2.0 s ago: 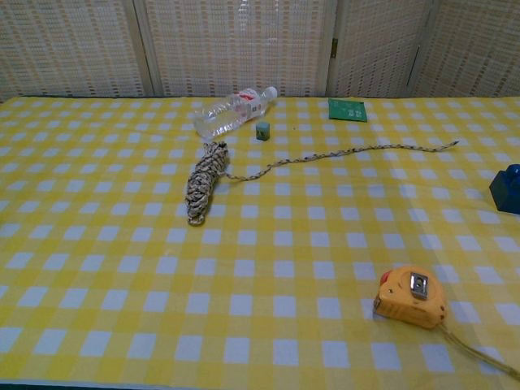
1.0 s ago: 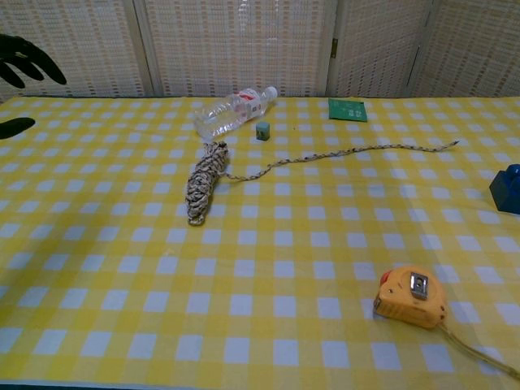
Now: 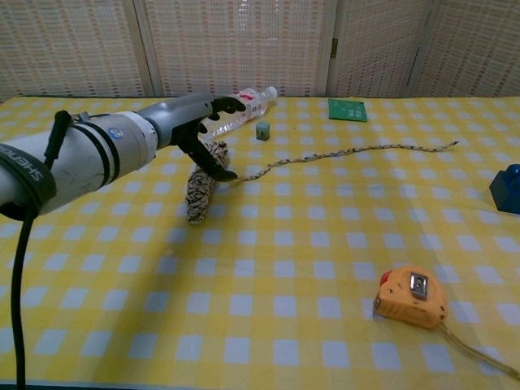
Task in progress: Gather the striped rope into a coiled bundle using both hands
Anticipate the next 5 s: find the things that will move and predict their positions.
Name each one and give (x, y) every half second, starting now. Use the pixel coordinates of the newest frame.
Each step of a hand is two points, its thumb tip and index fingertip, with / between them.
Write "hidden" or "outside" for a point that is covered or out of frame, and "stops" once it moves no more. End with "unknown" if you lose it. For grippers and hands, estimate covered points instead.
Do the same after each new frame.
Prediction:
striped rope bundle: (223, 174) (223, 174) (223, 174) (219, 177) (213, 181) (202, 177) (195, 162) (184, 147) (176, 147) (169, 149) (169, 151)
left robot hand: (236, 176)/(245, 109) (236, 187)/(238, 124) (219, 197)/(219, 136) (209, 197)/(206, 160) (208, 195)/(205, 166) (192, 187)/(193, 161) (184, 169)/(187, 143) (175, 151)/(181, 121) (167, 151)/(175, 120) (161, 153)/(169, 122) (160, 155)/(169, 124)
right robot hand: outside outside outside outside outside outside outside (518, 118)/(502, 79) (428, 136)/(399, 97) (364, 159)/(341, 133) (339, 171)/(325, 154)

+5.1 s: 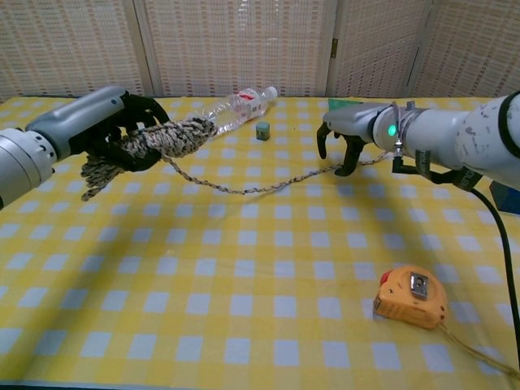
striped rope bundle: (169, 151) (166, 152) (166, 155) (166, 157) (165, 158) (162, 148) (181, 135) (223, 141) (222, 154) (214, 135) (201, 103)
left robot hand: (160, 155)/(169, 124) (158, 156)/(166, 126) (157, 159)/(165, 129) (157, 161)/(165, 131) (155, 162)/(164, 132) (153, 151)/(161, 121) (175, 136)/(185, 102) (222, 155)/(236, 116) (228, 172)/(234, 141) (221, 144)/(216, 120) (207, 100)/(191, 82)
right robot hand: (336, 173)/(323, 158) (327, 178)/(318, 165) (325, 180)/(321, 172) (326, 179)/(323, 173) (325, 179)/(323, 174) (321, 172)/(319, 167) (289, 130)/(288, 124) (252, 61)/(253, 55) (238, 19)/(241, 13) (228, 14)/(231, 9) (241, 61)/(243, 55)

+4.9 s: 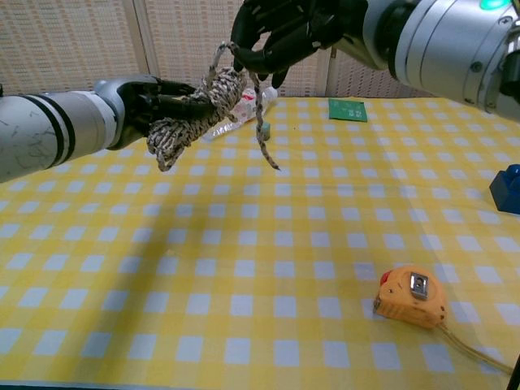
striped rope bundle: (206, 110) (180, 75) (172, 49) (188, 51) (211, 80) (215, 84) (213, 101) (201, 118) (186, 110) (164, 78) (139, 42)
left robot hand: (213, 110)/(197, 90) (185, 59)/(167, 51) (184, 21)/(168, 14) (207, 28)/(193, 12) (220, 78)/(213, 40) (224, 87)/(221, 44) (219, 110)/(227, 66) (203, 128)/(217, 91) (193, 117)/(198, 83) (173, 85)/(173, 49) (145, 53)/(144, 8)
right robot hand: (234, 52)/(236, 46) (270, 97)/(271, 91) (278, 99)/(280, 92) (266, 77)/(269, 71) (263, 57)/(267, 49) (259, 49)/(262, 41) (253, 47)/(257, 39) (253, 49)/(252, 45) (252, 52)/(234, 47) (300, 50)/(265, 37) (417, 57)/(377, 39)

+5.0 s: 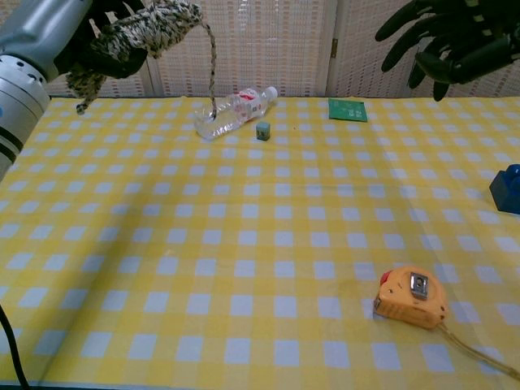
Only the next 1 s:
striped rope bundle: (139, 42) (141, 63) (132, 61)
left robot hand: (145, 53)/(144, 8) (147, 72)/(148, 32) (140, 71)/(141, 30)
right robot hand: (417, 57)/(377, 39) (518, 54)/(482, 32) outside

